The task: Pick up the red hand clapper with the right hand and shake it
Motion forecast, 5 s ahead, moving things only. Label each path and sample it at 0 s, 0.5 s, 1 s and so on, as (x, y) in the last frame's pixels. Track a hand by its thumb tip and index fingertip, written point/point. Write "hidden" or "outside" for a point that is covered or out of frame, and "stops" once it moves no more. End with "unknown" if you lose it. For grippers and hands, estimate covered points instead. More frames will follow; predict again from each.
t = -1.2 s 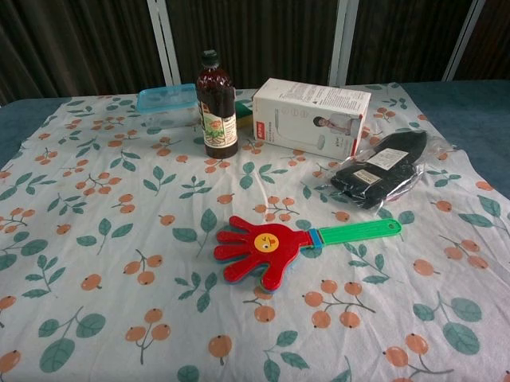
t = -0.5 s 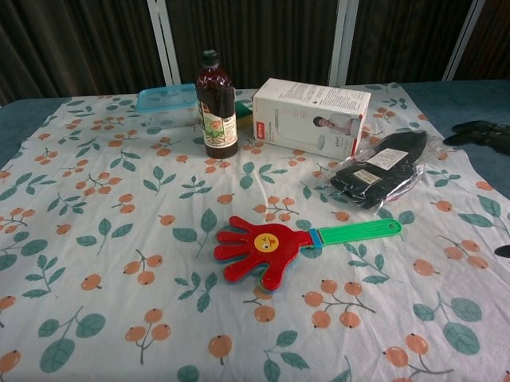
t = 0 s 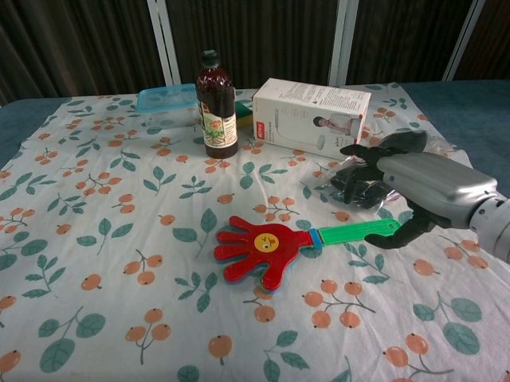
red hand clapper with green handle: (290, 246) (290, 246) (290, 246) (284, 241) (269, 222) (271, 117) (288, 81) (289, 174) (292, 122) (285, 172) (283, 248)
right robot hand: (366, 238)/(341, 150) (344, 245)/(329, 209) (335, 247)/(325, 225) (326, 242)/(318, 221) (313, 224)/(306, 202) (328, 160)/(325, 132) (350, 139)/(347, 110) (342, 191)/(336, 164) (350, 163)/(347, 134) (336, 198)/(332, 172) (335, 245)/(315, 192)

